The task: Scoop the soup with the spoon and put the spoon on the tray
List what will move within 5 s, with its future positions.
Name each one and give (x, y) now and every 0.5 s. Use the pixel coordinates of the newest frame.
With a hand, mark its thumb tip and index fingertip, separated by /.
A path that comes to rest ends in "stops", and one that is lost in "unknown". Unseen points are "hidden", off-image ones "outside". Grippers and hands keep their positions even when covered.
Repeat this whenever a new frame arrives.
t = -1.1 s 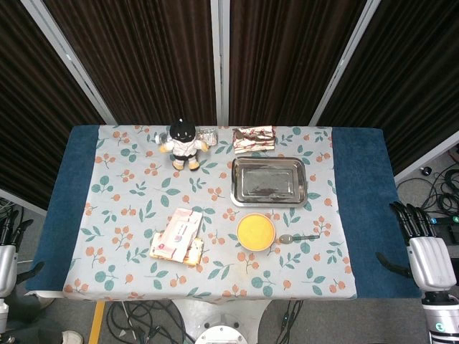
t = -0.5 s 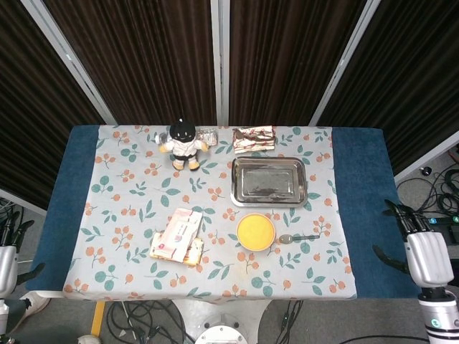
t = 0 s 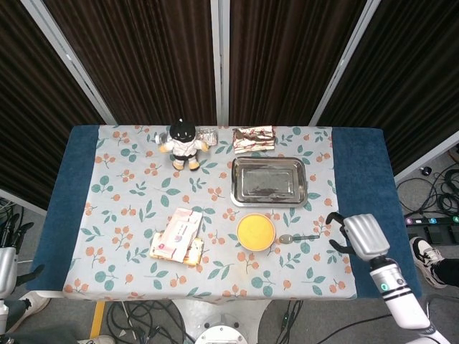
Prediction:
metal spoon: (296, 238) (296, 238) (296, 238) (296, 238) (299, 234) (297, 225) (273, 213) (262, 218) hidden (257, 223) hidden
left robot hand: (44, 266)/(34, 223) (45, 267)/(35, 225) (44, 268)/(35, 226) (43, 269)/(34, 227) (42, 269)/(32, 227) (41, 268)/(30, 227) (37, 270)/(24, 229) (33, 274)/(20, 233) stops
right robot hand: (330, 241)/(327, 223) (313, 243)/(310, 230) (305, 242)/(302, 234) (304, 240)/(301, 235) (305, 234)/(302, 229) (303, 222)/(299, 217) (277, 209)/(272, 205) (262, 214)/(257, 212) (255, 226)/(248, 223) (260, 220)/(251, 216) (258, 219)/(250, 215)

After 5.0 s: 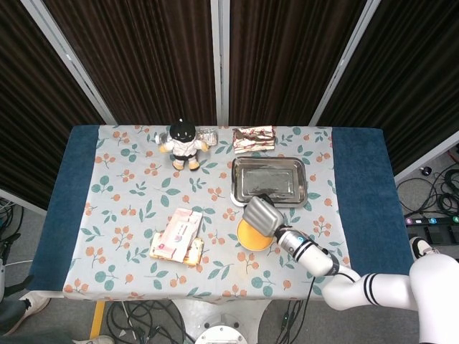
metal spoon: hidden hidden (260, 225) (258, 226) hidden hidden hidden hidden (266, 203) (274, 189) (276, 187)
right robot hand: (258, 219)/(250, 215) (254, 231)/(245, 227) (264, 220)/(255, 214) (261, 221)/(251, 215) (255, 225)/(246, 219) (253, 227)/(243, 220) (252, 229)/(243, 222) (258, 220)/(250, 212) (270, 198)/(262, 191) (279, 186)/(274, 179) (284, 186)/(280, 174)

